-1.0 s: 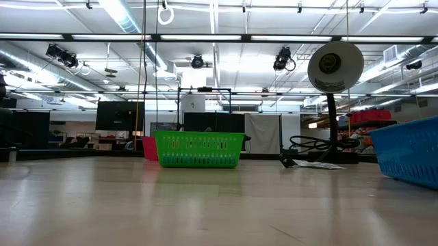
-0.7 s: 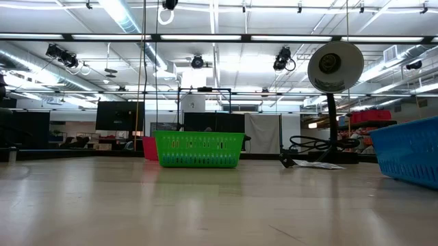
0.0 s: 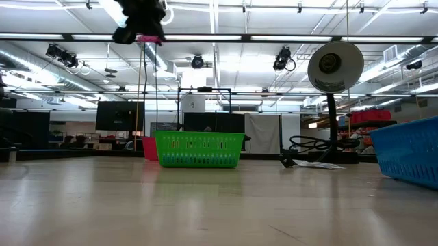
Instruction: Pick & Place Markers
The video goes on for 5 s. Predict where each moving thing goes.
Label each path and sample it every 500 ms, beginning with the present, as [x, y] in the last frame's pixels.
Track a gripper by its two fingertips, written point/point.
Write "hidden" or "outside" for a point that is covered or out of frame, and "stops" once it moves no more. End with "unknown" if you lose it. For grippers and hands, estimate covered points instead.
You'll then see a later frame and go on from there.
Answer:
pink marker: [149, 39] [149, 59] [165, 78] [166, 102] hidden hidden hidden hidden hidden hidden hidden
robot's left gripper: [165, 42]/[167, 40] [156, 69]/[158, 68] [172, 83]/[175, 81] [170, 103]/[172, 102] [171, 134]/[173, 133] [172, 149]/[174, 149] [169, 149]/[184, 143] [173, 113]/[186, 105] [185, 21]/[191, 6] outside outside

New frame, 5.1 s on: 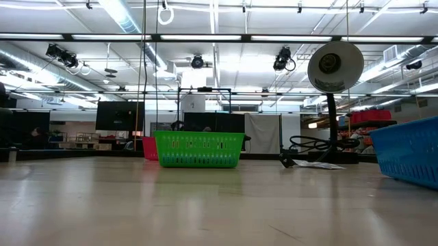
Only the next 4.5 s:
robot's left gripper: outside outside [103, 20]/[94, 0] [116, 39]/[107, 21] [122, 51]/[113, 34] [124, 67]/[118, 52] [123, 79]/[118, 64] [124, 73]/[118, 57] stops
robot's right gripper: outside outside/[318, 0] [335, 17]/[329, 35] [336, 31]/[330, 49] [334, 38]/[329, 55] [331, 79]/[331, 92] [331, 90]/[332, 103] stops

